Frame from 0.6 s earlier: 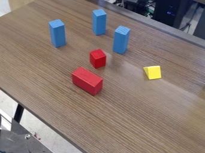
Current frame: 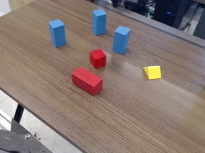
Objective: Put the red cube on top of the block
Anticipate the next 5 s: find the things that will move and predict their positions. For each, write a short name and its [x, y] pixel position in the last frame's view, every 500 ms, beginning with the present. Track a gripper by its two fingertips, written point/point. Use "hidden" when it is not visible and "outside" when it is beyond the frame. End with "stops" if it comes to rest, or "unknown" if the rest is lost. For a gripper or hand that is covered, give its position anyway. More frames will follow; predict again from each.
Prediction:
red cube: [98, 59] [98, 59] [98, 59] [98, 59] [99, 59] [99, 58] [99, 58] [99, 58] [100, 57] [100, 47] [97, 11]
black robot gripper: [104, 0]/[116, 7] [101, 15]/[113, 25] [98, 30]/[110, 42] [96, 43]/[108, 58] [96, 49]/[107, 63] [97, 49]/[108, 64] [96, 46]/[108, 61] [94, 42]/[106, 58] [95, 45]/[105, 57] [96, 40]/[104, 49] [92, 8]/[101, 12]

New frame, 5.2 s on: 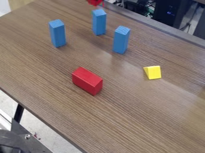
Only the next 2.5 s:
red cube: [95, 0] [103, 0] [106, 1] [108, 1] [106, 4] [103, 8]
black robot gripper: [91, 0]/[99, 0] [98, 0]/[106, 2] [102, 0]/[110, 3] [103, 0]/[111, 4] [101, 2]/[110, 8] [99, 3]/[108, 11]

